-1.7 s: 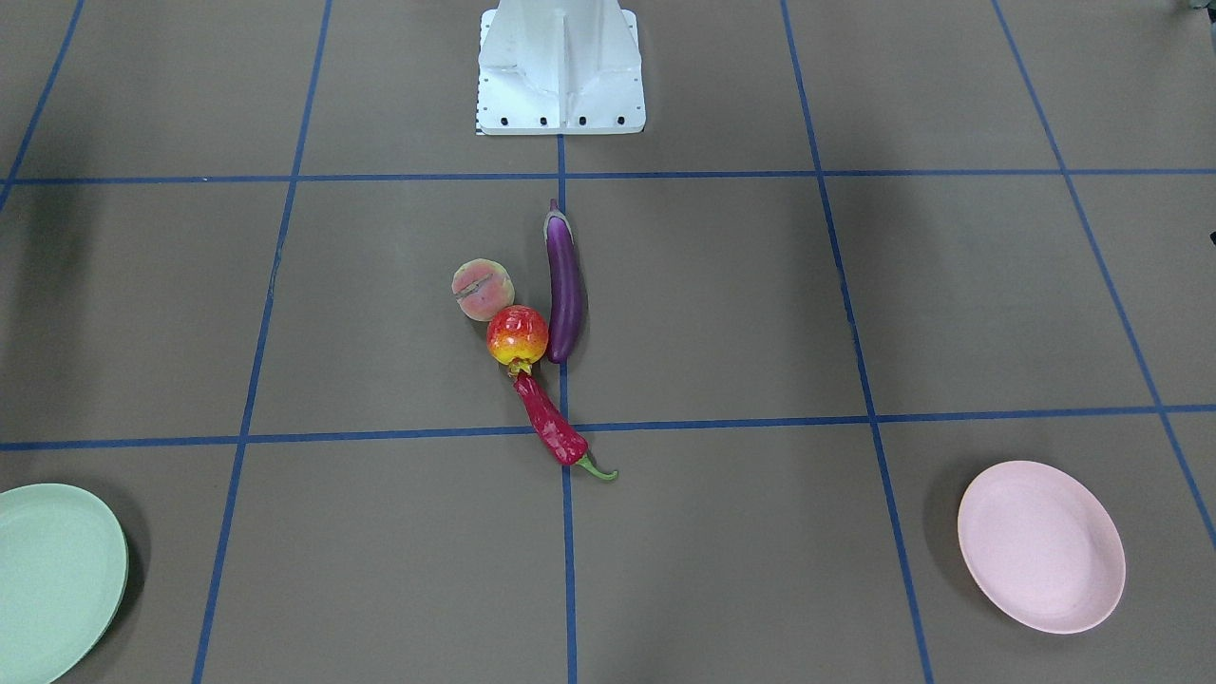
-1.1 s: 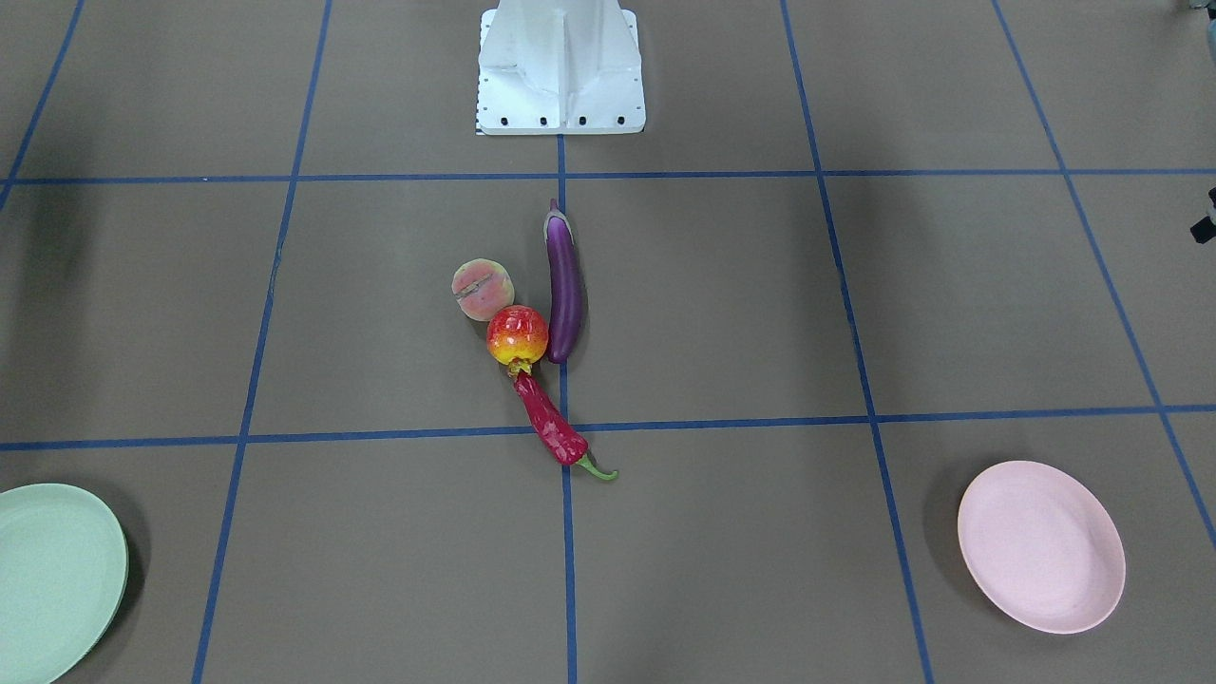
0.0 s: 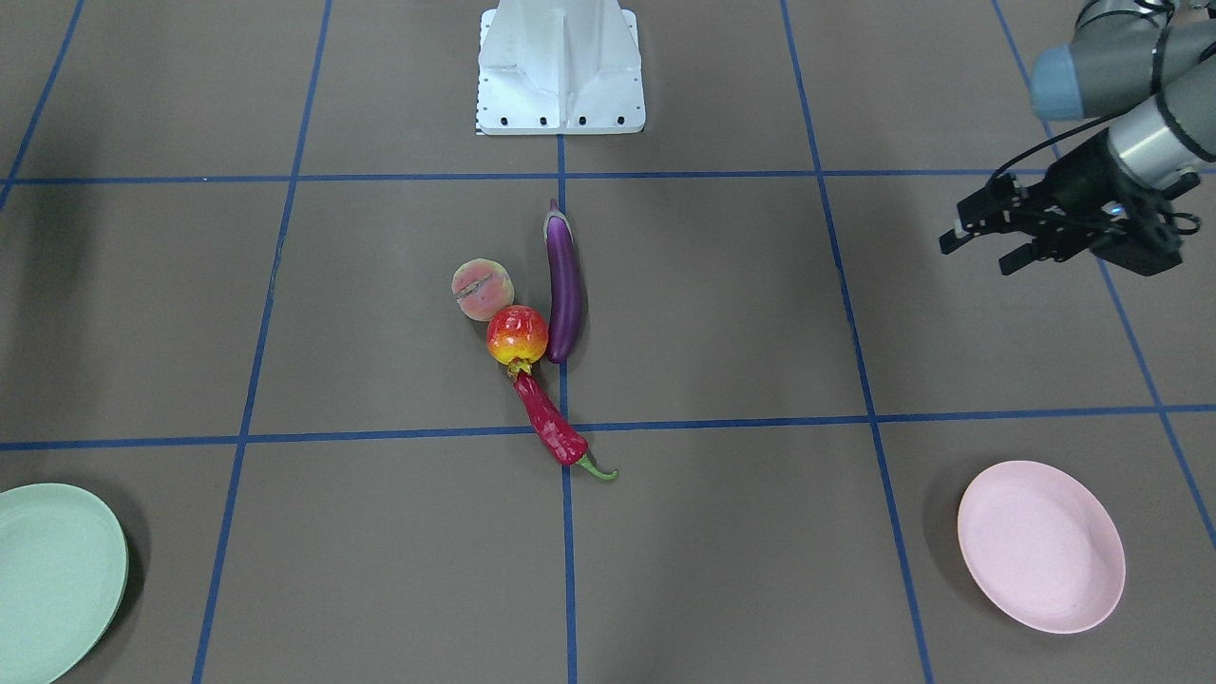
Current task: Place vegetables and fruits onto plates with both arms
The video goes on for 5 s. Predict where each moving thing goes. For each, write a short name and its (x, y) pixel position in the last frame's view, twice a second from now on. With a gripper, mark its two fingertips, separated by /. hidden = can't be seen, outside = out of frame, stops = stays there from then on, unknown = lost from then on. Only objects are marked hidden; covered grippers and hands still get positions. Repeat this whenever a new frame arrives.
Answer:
purple eggplant: (562, 285) (562, 285) (562, 285) (570, 288) (588, 295) (637, 319) (800, 410) (962, 501) (1042, 536) (1074, 538) (1091, 542)
robot's left gripper: (994, 272)/(938, 252) (786, 287)/(726, 267) (638, 274)/(574, 259) (582, 284)/(519, 275) (569, 294)/(529, 290) (650, 298)/(623, 296) (853, 334)/(827, 340) (979, 492)/(956, 507) (1089, 539)/(1067, 556) (1118, 535)/(1081, 567) (1048, 508)/(1001, 554)
robot's right gripper: outside outside outside outside outside outside outside outside outside (58, 296)/outside (187, 289)/(121, 300)

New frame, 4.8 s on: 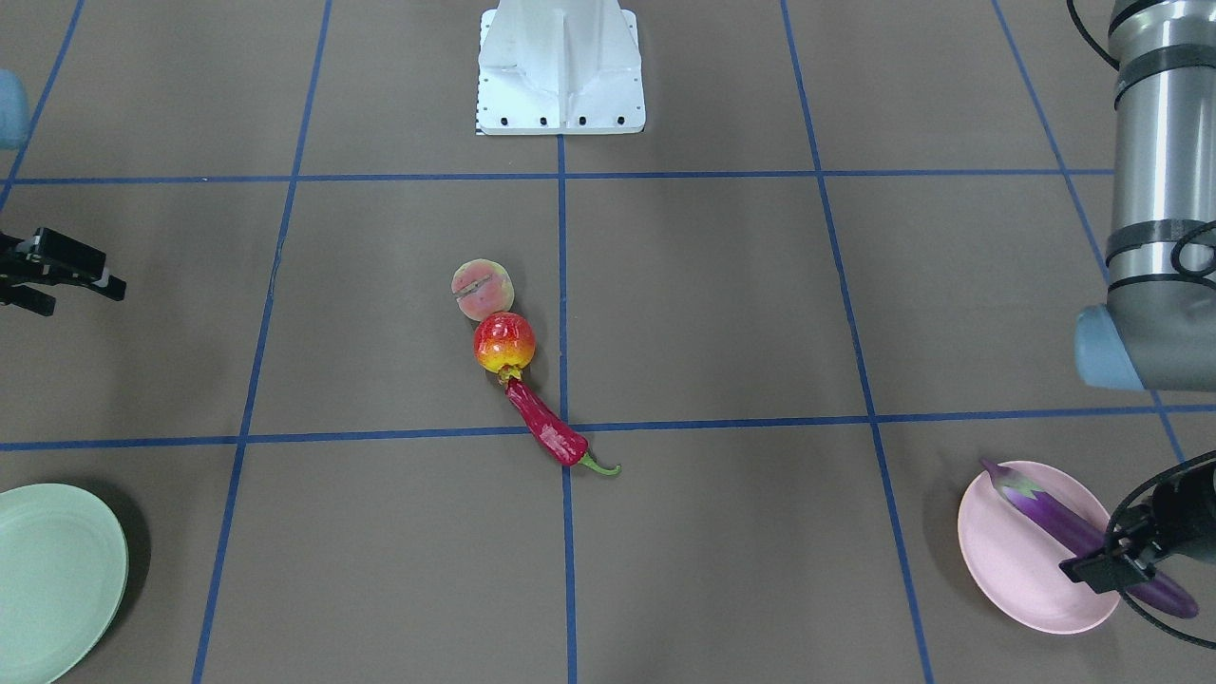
pink-yellow peach: (483, 289) (483, 289) (483, 289) (483, 289) (483, 289) (483, 289) (483, 289) (484, 288) (487, 287) (422, 332) (300, 407)
robot's left gripper: (1110, 525)/(1061, 570) (927, 474)/(883, 525) (749, 429)/(706, 481) (701, 412)/(657, 465) (697, 409)/(653, 462) (699, 409)/(656, 461) (700, 409)/(656, 461) (695, 407)/(651, 459) (668, 394)/(625, 446) (624, 392)/(581, 444) (591, 409)/(546, 458)
robot's right gripper: (128, 294)/(62, 309) (267, 284)/(200, 290) (405, 276)/(340, 275) (479, 264)/(415, 264) (496, 270)/(433, 270) (503, 279)/(441, 279) (507, 288)/(447, 290) (508, 289)/(449, 290) (509, 289)/(459, 289) (481, 306)/(429, 306) (276, 450)/(216, 445)

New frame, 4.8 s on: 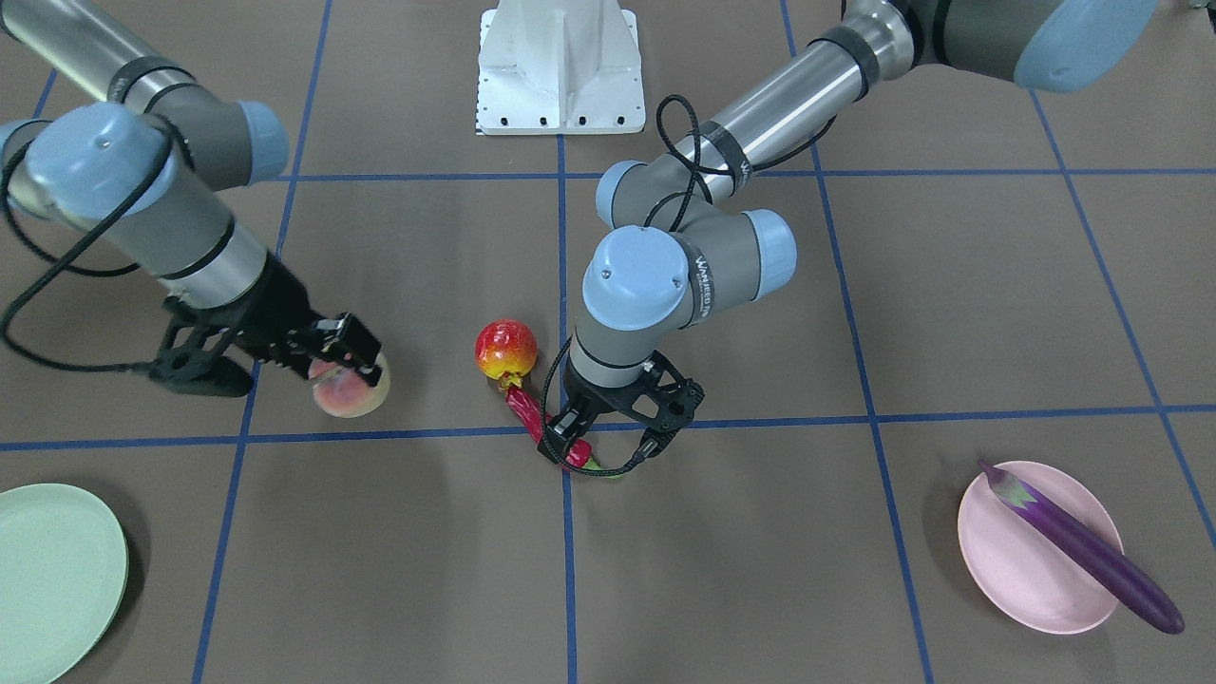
pink-yellow peach: (350, 382) (232, 442) (114, 502) (2, 560) (2, 594) (6, 619) (22, 605) (32, 554) (36, 547) (36, 564) (34, 572)
red chili pepper: (557, 431) (559, 444) (562, 456) (577, 471) (807, 534) (1005, 583) (1076, 583) (1041, 578) stops
robot's left gripper: (604, 404)/(560, 454) (580, 410)/(534, 456) (558, 426)/(533, 450) (573, 468)/(553, 489) (792, 544)/(779, 572) (1016, 580)/(1002, 605) (1092, 571)/(1073, 601) (1086, 547)/(1047, 607) (1055, 527)/(1018, 590) (1026, 520)/(991, 585) (1019, 519)/(984, 583)
robot's right gripper: (379, 379)/(322, 376) (139, 525)/(74, 513) outside (3, 574)/outside (116, 543)/(36, 528) (309, 453)/(240, 441) (388, 401)/(322, 392) (466, 349)/(405, 339) (525, 341)/(464, 331) (532, 358)/(472, 346) (530, 359)/(470, 345)

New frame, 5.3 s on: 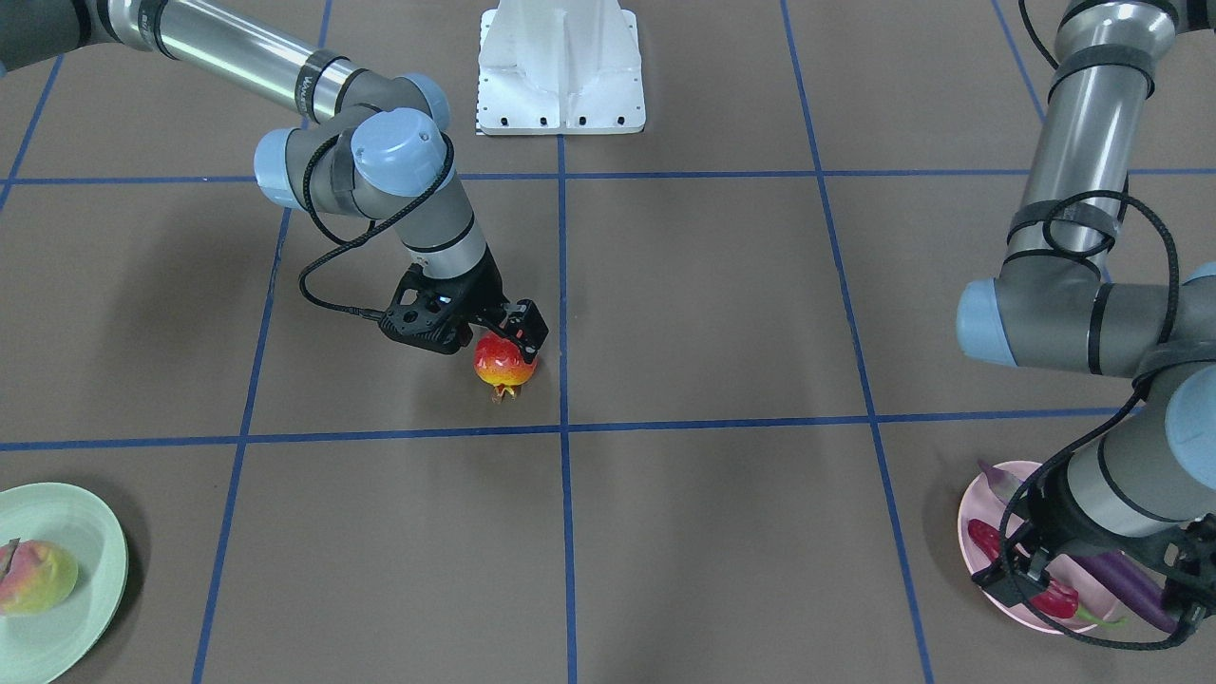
red-yellow pomegranate: (505, 359) (503, 357) (426, 405) (281, 500) hidden hidden hidden hidden hidden hidden hidden
robot's left gripper: (1017, 518)/(983, 583) (1014, 518)/(980, 581) (1006, 516)/(969, 579) (999, 468)/(961, 522) (1009, 439)/(970, 487) (1016, 439)/(976, 487) (1013, 437)/(974, 485) (1011, 436)/(971, 484) (1011, 435)/(970, 481) (1077, 392)/(1016, 411) (1202, 353)/(1131, 353)
robot's right gripper: (530, 358)/(471, 343) (530, 357)/(477, 343) (503, 379)/(453, 365) (335, 492)/(277, 476) (102, 604)/(35, 583) outside outside outside outside outside outside

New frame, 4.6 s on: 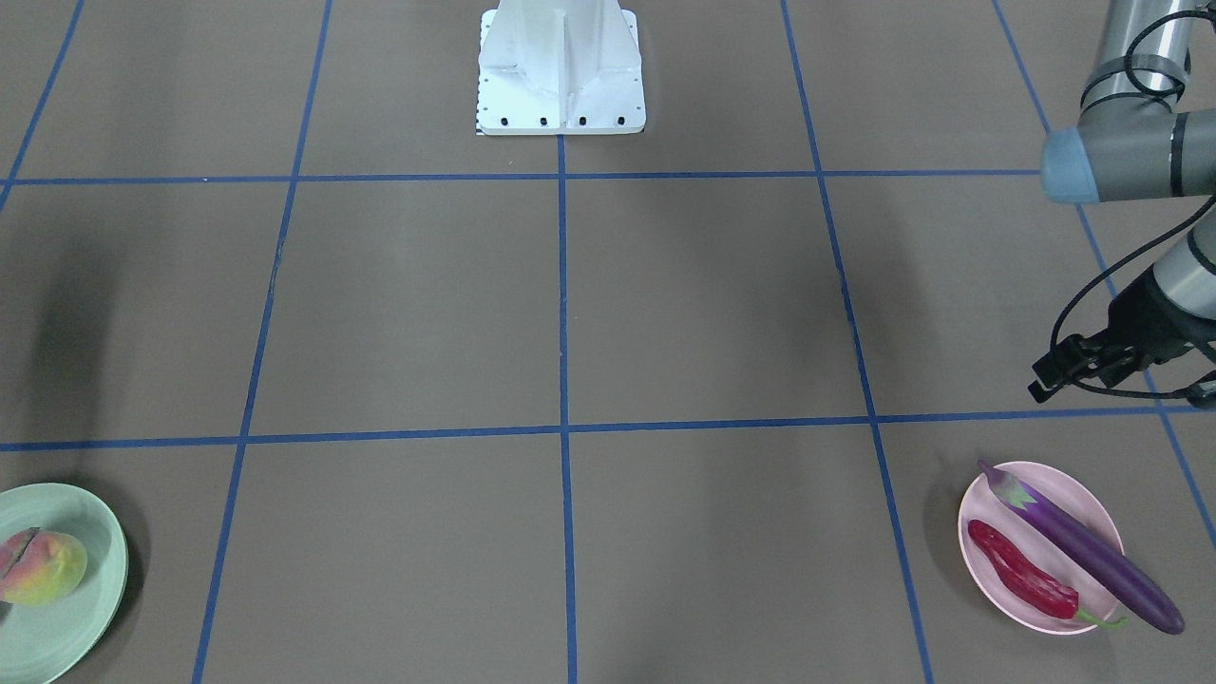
robot's left gripper: (1100, 384)/(1036, 397) outside/(1155, 342) outside outside outside outside outside outside stops

